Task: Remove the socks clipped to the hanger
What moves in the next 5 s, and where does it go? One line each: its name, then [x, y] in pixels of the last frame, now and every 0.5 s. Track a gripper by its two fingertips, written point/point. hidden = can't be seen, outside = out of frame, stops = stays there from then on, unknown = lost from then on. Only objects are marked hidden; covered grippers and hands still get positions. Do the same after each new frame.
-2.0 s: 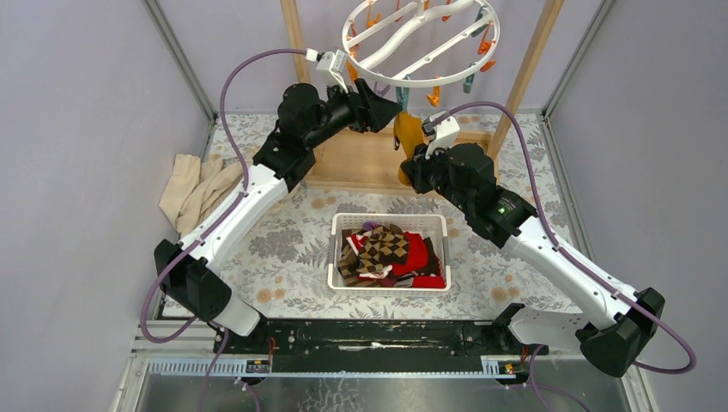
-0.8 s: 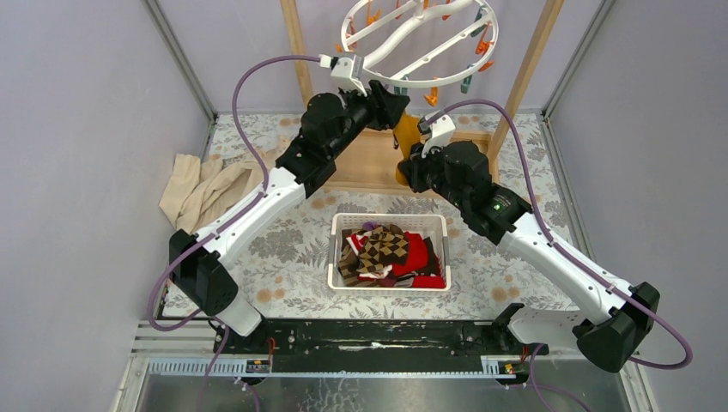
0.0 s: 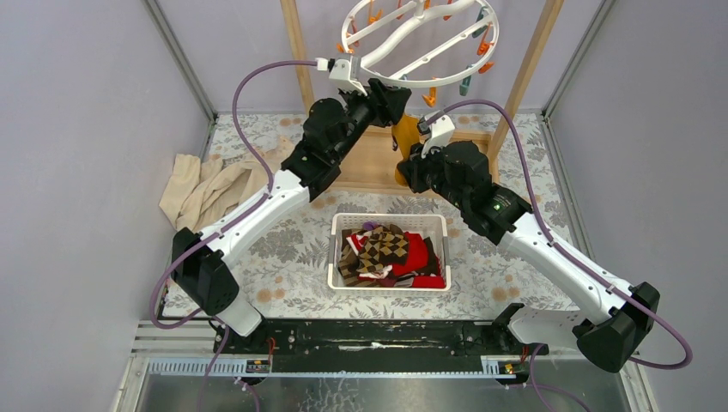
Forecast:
mustard sock with striped cuff: [406, 146] [406, 146] [400, 163] [402, 180] [408, 183] [407, 179] [402, 179] [388, 189] [376, 215] [380, 240] [389, 251]
robot's left gripper: [389, 86]/[406, 87] [392, 88]/[402, 88] [394, 88]/[401, 89] [396, 89]/[403, 89] [383, 95]/[404, 98] [378, 100]/[407, 106] [363, 113]/[392, 121] [331, 152]/[360, 158] [321, 163]/[351, 167] [331, 167]/[360, 172] [337, 195]/[365, 199]
robot's right gripper: [399, 165]/[401, 164] [399, 165]/[401, 164] [399, 165]/[401, 164] [401, 164]/[402, 164] [403, 161]/[404, 161] [404, 163]/[405, 162] [403, 163]/[405, 162] [388, 173]/[390, 173] [362, 207]/[363, 206] [400, 259]/[402, 258] [416, 260]/[431, 254]

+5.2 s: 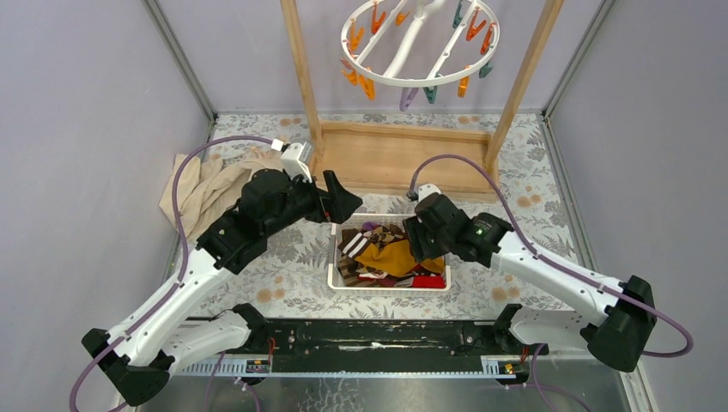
robot's left gripper: [335, 196]/[363, 201] [334, 205]/[362, 209] [335, 211]/[362, 214] [336, 202]/[365, 205] [308, 196]/[337, 193] [309, 200]/[337, 196] [310, 202]/[337, 198] [310, 194]/[338, 189] [328, 219]/[357, 220] [318, 234]/[345, 233] [318, 236]/[344, 236]
robot's right gripper: [412, 251]/[430, 243] [385, 242]/[400, 236] [382, 258]/[398, 252] [399, 204]/[421, 199] [465, 201]/[483, 206] [470, 205]/[487, 211] [471, 191]/[488, 197] [471, 189]/[487, 194] [454, 213]/[469, 215] [442, 235]/[456, 236] [440, 234]/[448, 235]

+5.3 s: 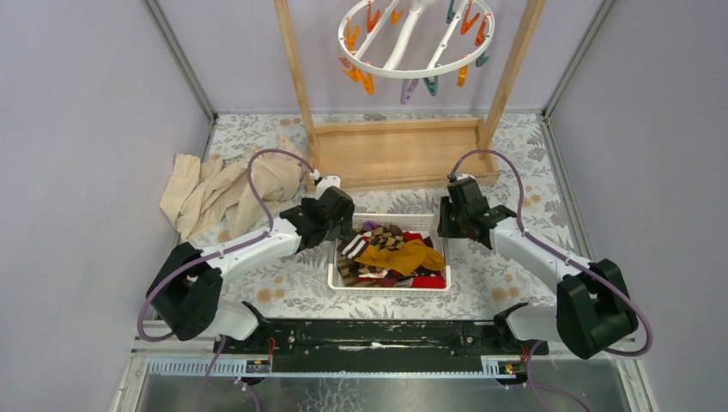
mustard sock with striped cuff: [394, 254] [397, 250] [403, 244] stops
white basket of socks: [389, 252] [392, 248] [397, 242] stops
robot's left gripper: [319, 229]/[345, 230] [321, 215]/[347, 216] [324, 195]/[350, 195] [301, 181]/[334, 178] [274, 215]/[306, 210] [260, 206]/[291, 201] [260, 211]/[290, 208] [260, 202]/[290, 200] [261, 196]/[291, 196] stops
robot's right gripper: [439, 230]/[447, 230] [438, 217]/[445, 217] [444, 201]/[455, 202] [452, 179]/[485, 181] [473, 203]/[507, 208] [477, 206]/[510, 211] [479, 208]/[510, 215] [489, 206]/[519, 216] [481, 203]/[512, 209] [478, 201]/[509, 206] [476, 201]/[507, 205]

